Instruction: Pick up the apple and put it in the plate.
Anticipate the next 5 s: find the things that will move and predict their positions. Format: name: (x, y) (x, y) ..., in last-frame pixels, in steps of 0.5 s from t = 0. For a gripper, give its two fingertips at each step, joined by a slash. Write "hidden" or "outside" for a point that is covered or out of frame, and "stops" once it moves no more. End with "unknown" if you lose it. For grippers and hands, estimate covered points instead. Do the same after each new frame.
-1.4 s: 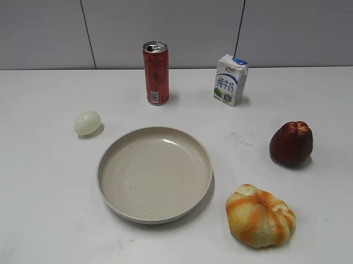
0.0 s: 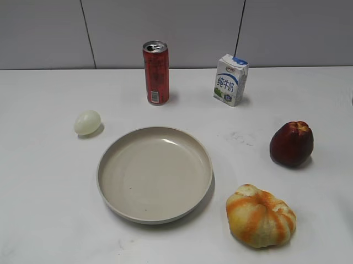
dark red apple: (291, 144) (291, 144) (291, 144) (278, 133) (196, 142) (165, 157) (159, 166) stops
robot's right gripper: outside (303, 103)/(338, 103) (283, 136)/(314, 136) (278, 132)/(308, 131) (174, 130)/(202, 119) (146, 162)/(175, 147) (154, 124)/(185, 114) (280, 84)/(312, 84) (316, 93)/(348, 94) outside outside

